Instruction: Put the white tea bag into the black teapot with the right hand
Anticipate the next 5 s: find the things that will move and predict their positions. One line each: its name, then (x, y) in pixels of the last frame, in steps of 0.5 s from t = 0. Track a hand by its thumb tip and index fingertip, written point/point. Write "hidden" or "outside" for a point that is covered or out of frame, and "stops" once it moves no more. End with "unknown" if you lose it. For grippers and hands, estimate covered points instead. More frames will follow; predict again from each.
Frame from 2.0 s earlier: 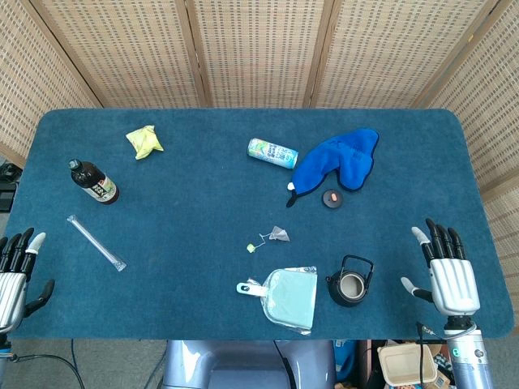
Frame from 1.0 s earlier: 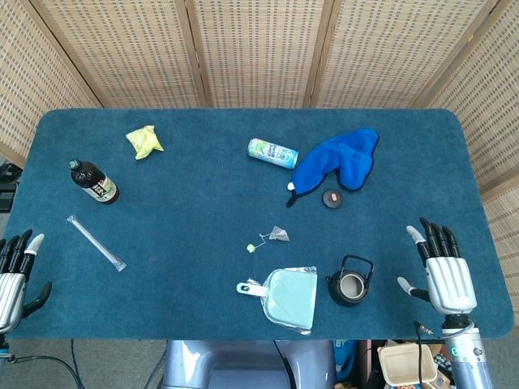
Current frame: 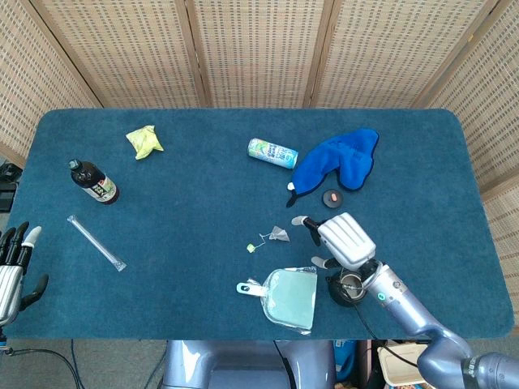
left robot hand: (45, 276)/(39, 228) (44, 273)/(37, 224) (44, 272)/(37, 224) (45, 273)/(38, 226) (43, 275)/(36, 227) (41, 277)/(34, 229) (39, 278)/(31, 230) stops
right robot hand: (314, 259)/(294, 222) (277, 256)/(262, 234) (269, 253)/(260, 238) (267, 253)/(257, 240) (261, 254)/(251, 243) (255, 253)/(247, 245) (253, 251)/(247, 245) stops

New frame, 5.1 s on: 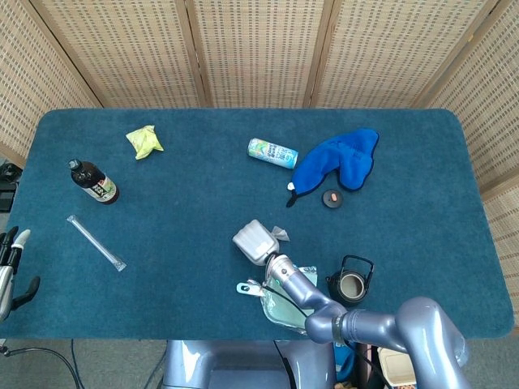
white tea bag: (277, 235) (277, 235) (276, 236) (270, 244) (276, 252) (288, 260) (304, 270) (333, 267) (341, 263) (350, 273) (376, 275)
left robot hand: (37, 278)/(28, 231) (39, 278)/(30, 230) (42, 277)/(34, 229) (45, 276)/(37, 229) (46, 276)/(39, 229) (49, 275)/(43, 228) (49, 275)/(44, 228) (51, 276)/(45, 228) (54, 275)/(49, 228) (55, 275)/(51, 228) (57, 275)/(53, 228)
right robot hand: (250, 249)/(247, 246) (248, 249)/(246, 246) (249, 247)/(246, 243) (265, 241)/(262, 237) (278, 245)/(275, 240) (297, 248)/(294, 244) (318, 251)/(315, 246) (345, 252)/(341, 248) (367, 255)/(364, 251) (380, 257)/(377, 253) (384, 264)/(381, 260)

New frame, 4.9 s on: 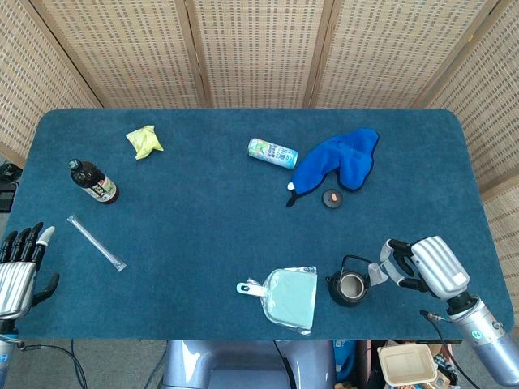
white tea bag: (377, 274) (371, 281) (360, 280) (349, 284) stops
right robot hand: (385, 263)/(382, 259) (379, 267)/(375, 263) (368, 271)/(365, 267) (358, 276)/(355, 271) (356, 279)/(353, 275) (364, 280)/(362, 275) (375, 277)/(373, 271) (374, 275)/(368, 268) (356, 279)/(344, 271) (347, 287)/(336, 278) (356, 289)/(345, 281)

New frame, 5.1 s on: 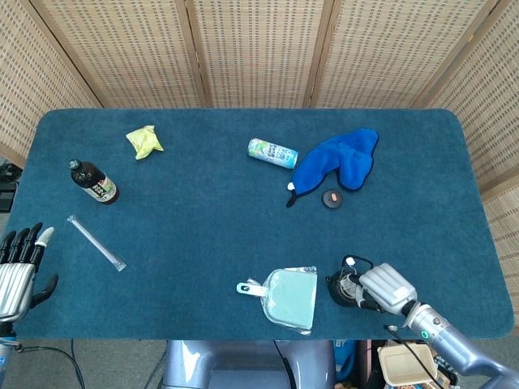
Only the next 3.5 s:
left robot hand: (55, 276)/(52, 229) (58, 276)/(54, 229) (54, 278)/(51, 230) (56, 277)/(52, 230) (54, 277)/(49, 230) (52, 279)/(47, 232) (56, 280)/(52, 233) (64, 282)/(61, 235)
right robot hand: (358, 289)/(347, 282) (362, 292)/(350, 286) (358, 290)/(348, 284) (362, 284)/(351, 277) (370, 271)/(363, 258) (385, 258)/(383, 238) (403, 258)/(406, 234) (414, 260)/(419, 230)

